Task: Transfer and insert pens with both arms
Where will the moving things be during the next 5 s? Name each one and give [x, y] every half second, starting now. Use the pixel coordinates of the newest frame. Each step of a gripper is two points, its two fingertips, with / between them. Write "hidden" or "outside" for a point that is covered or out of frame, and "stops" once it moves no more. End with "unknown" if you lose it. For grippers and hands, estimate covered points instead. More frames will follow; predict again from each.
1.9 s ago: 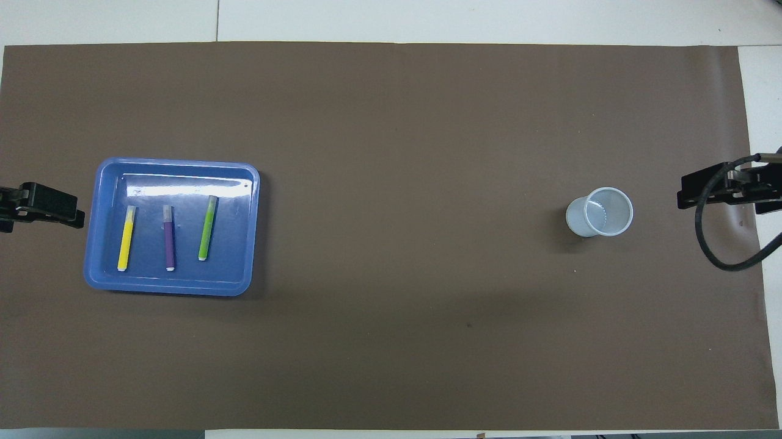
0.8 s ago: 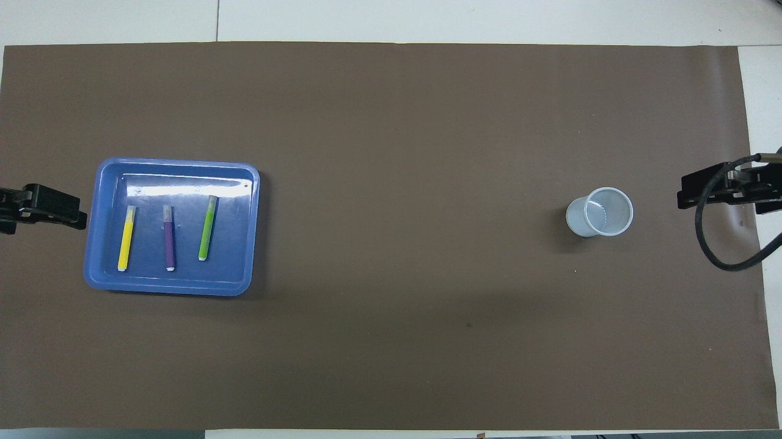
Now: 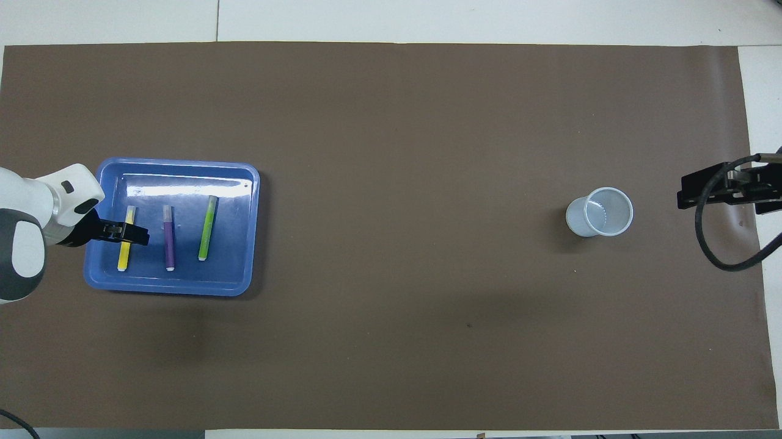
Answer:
yellow pen: [126, 238] [126, 238] [126, 238] [129, 238] [133, 237] [122, 214] [156, 207] [273, 207] [359, 228] [372, 226] [376, 226]
robot's left gripper: [150, 240]/[108, 235] [152, 240]/[113, 234] [152, 240]/[115, 235] [147, 240]/[123, 237] [139, 238]/[131, 237] [126, 213]/[118, 214] [199, 202]/[192, 209] [281, 198]/[277, 208] [364, 223]/[364, 235] [373, 223]/[374, 234] [380, 222]/[380, 233]
robot's right gripper: [755, 207]/[682, 202] [755, 207]/[682, 202] [755, 207]/[682, 202] [755, 207]/[682, 202] [754, 207]/[682, 202] [753, 207]/[681, 202] [733, 208]/[664, 203] [632, 201]/[578, 184] [502, 199]/[453, 172] [441, 217]/[388, 195] [438, 216]/[383, 203]

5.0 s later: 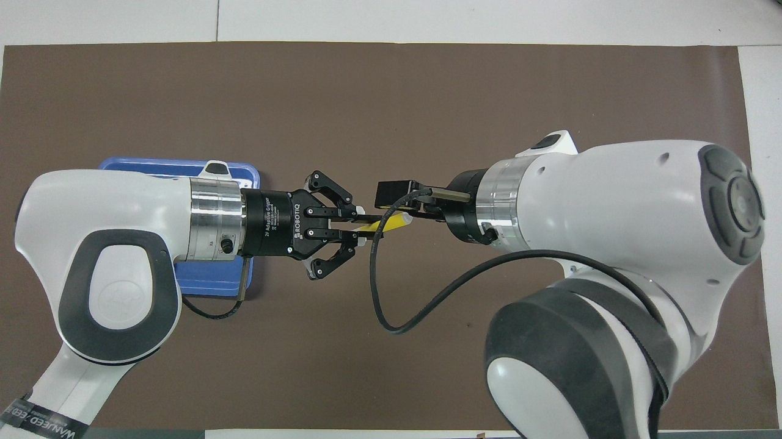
yellow pen: [376, 226] [377, 226] [378, 226] [376, 226] [376, 226] [418, 203] [517, 194] [593, 194] [619, 210] [613, 219] [606, 224]
robot's left gripper: [380, 222]/[381, 234] [380, 220]/[381, 232] [380, 221]/[381, 232] [379, 223]/[380, 234] [380, 222]/[381, 234] [362, 204]/[369, 260] [312, 198]/[315, 259] [247, 221]/[229, 274] [215, 225]/[190, 272] [171, 204]/[148, 254] [158, 210]/[116, 234]
robot's right gripper: [438, 216]/[383, 203] [435, 226]/[379, 216] [433, 227]/[377, 219] [406, 224]/[384, 221] [398, 221]/[387, 219] [431, 199]/[421, 197] [529, 188]/[518, 188] [616, 184]/[605, 186] [637, 202]/[627, 203] [629, 213]/[619, 215] [619, 221]/[610, 223]

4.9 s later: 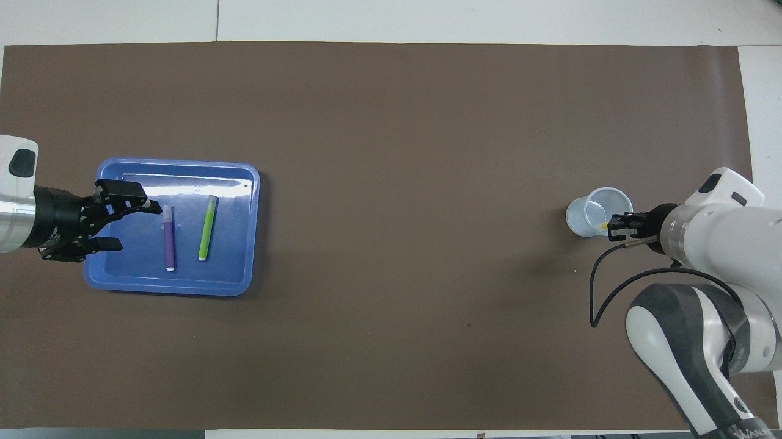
purple pen: [169, 238] [169, 238] [169, 238] [169, 238] [169, 238] [168, 238] [162, 237] [170, 233] [231, 232] [292, 231] [353, 240]
robot's left gripper: [156, 210]/[117, 240] [174, 206]/[131, 210] [186, 210]/[146, 207] [186, 219]/[147, 215] [184, 222]/[149, 220] [174, 223]/[163, 222] [171, 223]/[164, 223] [143, 204]/[135, 205] [196, 189]/[190, 196] [271, 197]/[268, 207] [341, 235]/[341, 246]
robot's right gripper: [622, 221]/[612, 222] [614, 220]/[605, 222] [626, 219]/[595, 224] [647, 203]/[598, 213] [707, 182]/[646, 189] [763, 176]/[689, 175] [762, 183]/[688, 181] [745, 193]/[675, 191] [746, 195]/[676, 192] [686, 197]/[628, 192] [560, 183]/[511, 163]

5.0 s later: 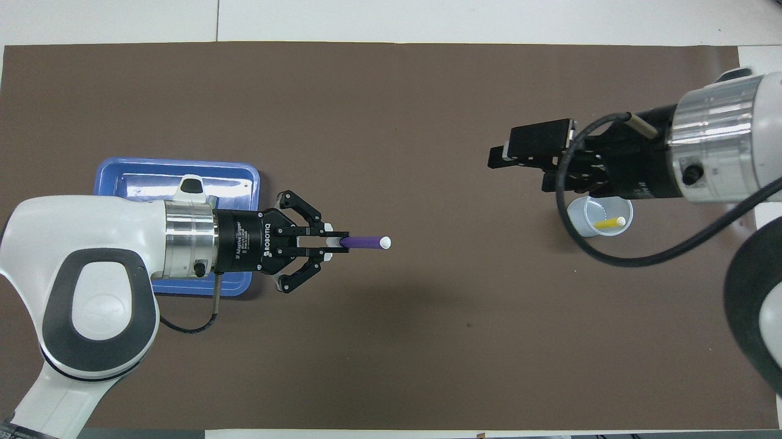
purple pen: [358, 243] [383, 237] [385, 232] [385, 230] [385, 230] [398, 224] [431, 211] [527, 185] [615, 201] [617, 210] [611, 205]
robot's left gripper: [345, 237]/[345, 247] [372, 235]/[373, 245] [371, 230]/[372, 241] [370, 228]/[371, 238] [371, 229]/[373, 240] [367, 219]/[371, 242] [350, 201]/[361, 261] [298, 211]/[289, 266] [236, 233]/[206, 272] [204, 238]/[161, 255] [199, 218]/[154, 233]
robot's right gripper: [546, 184]/[497, 162] [465, 201]/[415, 181] [438, 227]/[386, 212] [438, 235]/[389, 223] [410, 230]/[400, 228] [415, 227]/[404, 225] [470, 202]/[460, 201] [573, 182]/[564, 184] [631, 199]/[621, 202] [631, 207]/[621, 210] [619, 201]/[610, 203]

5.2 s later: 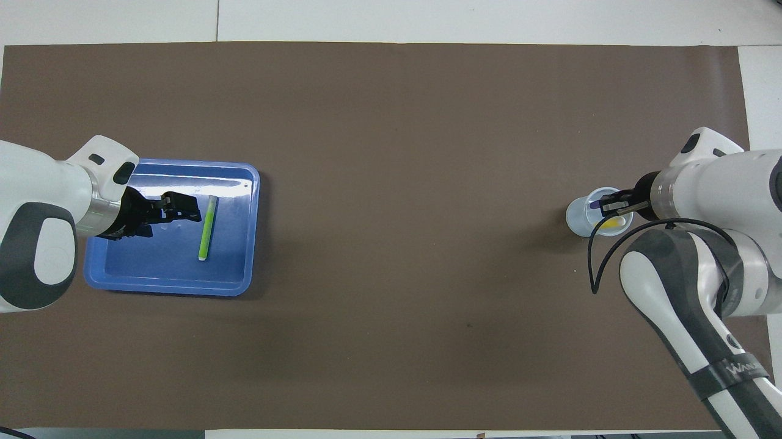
purple pen: [607, 202] [607, 202] [607, 202] [603, 203] [594, 209] [600, 217] stops
green pen: [208, 228] [208, 228] [208, 228] [208, 228] [207, 228] [201, 227] [179, 219] [218, 205] [281, 203] [325, 213] [354, 224]
robot's left gripper: [198, 217]/[152, 231] [202, 216]/[158, 219] [214, 218]/[173, 214] [225, 220]/[191, 215] [221, 222]/[193, 218] [209, 222]/[202, 221] [186, 210]/[178, 210] [216, 195]/[208, 201] [279, 193]/[275, 203] [329, 211]/[328, 222] [364, 227]/[364, 238]
robot's right gripper: [614, 200]/[605, 203] [619, 200]/[610, 202] [618, 201]/[609, 203] [637, 198]/[595, 208] [657, 189]/[607, 201] [709, 189]/[649, 199] [736, 192]/[668, 197] [745, 189]/[674, 192] [642, 193]/[587, 187] [533, 189]/[489, 168] [464, 201]/[417, 177]

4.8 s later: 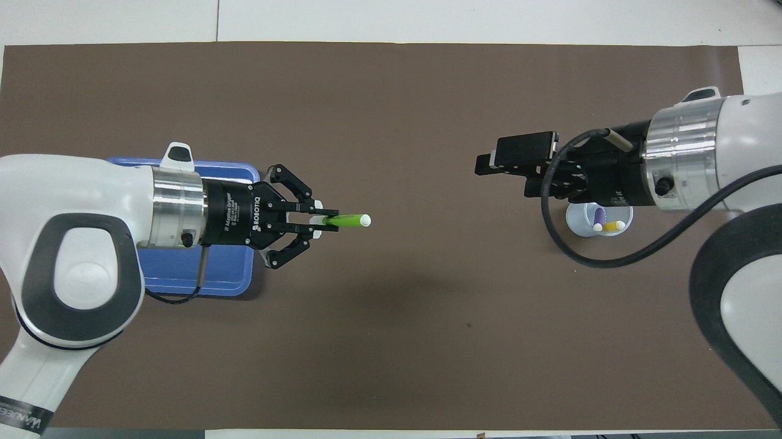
green pen: [341, 221] [368, 226] [365, 220] [365, 218] [365, 218] [364, 218] [364, 217] [368, 216] [438, 188] [538, 178] [603, 190]
robot's left gripper: [361, 229]/[362, 240] [362, 224]/[363, 235] [359, 216]/[361, 227] [359, 215]/[361, 226] [359, 214]/[361, 225] [359, 213]/[361, 224] [360, 213]/[362, 224] [358, 208]/[362, 228] [339, 186]/[352, 247] [298, 186]/[294, 245] [233, 206]/[198, 244]
robot's right gripper: [499, 197]/[453, 175] [438, 212]/[390, 192] [432, 224]/[383, 209] [421, 231]/[370, 221] [419, 220]/[369, 211] [408, 219]/[358, 211] [381, 215]/[369, 214] [384, 213]/[374, 212] [449, 187]/[439, 186] [545, 172]/[535, 174] [612, 183]/[602, 186]

